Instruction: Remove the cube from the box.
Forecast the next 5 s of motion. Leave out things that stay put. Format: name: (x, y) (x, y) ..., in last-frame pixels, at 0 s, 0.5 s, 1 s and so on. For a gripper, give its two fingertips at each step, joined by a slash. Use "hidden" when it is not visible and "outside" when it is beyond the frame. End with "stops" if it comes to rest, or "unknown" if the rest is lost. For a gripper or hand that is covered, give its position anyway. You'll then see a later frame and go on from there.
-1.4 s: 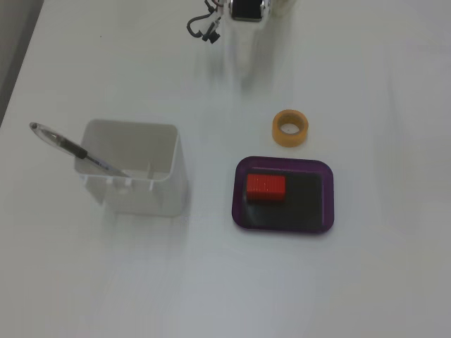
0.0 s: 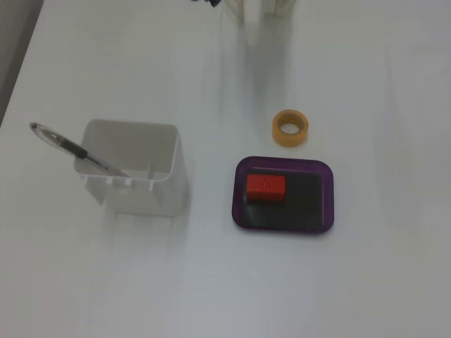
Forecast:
red block: (266, 188) (266, 188) (266, 188) (267, 187) (276, 168) (287, 100) (268, 106) (250, 113) (242, 118) stops
gripper: (257, 57)/(257, 58) (299, 107)/(302, 119) (276, 177)/(275, 193) (264, 182)/(263, 193) (273, 180)/(273, 185) (283, 103)/(283, 107) (268, 107)/(269, 111) (237, 117)/(237, 120) (236, 120)/(236, 124) (238, 109)/(236, 116) (245, 53)/(244, 52)

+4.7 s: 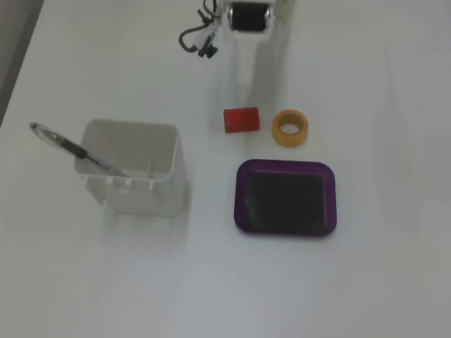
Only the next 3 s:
gripper: (244, 92)/(242, 96) (245, 58)/(244, 57) (248, 81)/(247, 84) (249, 80)/(249, 80) (249, 80)/(249, 80) (253, 80)/(253, 80) (253, 80)/(253, 80)

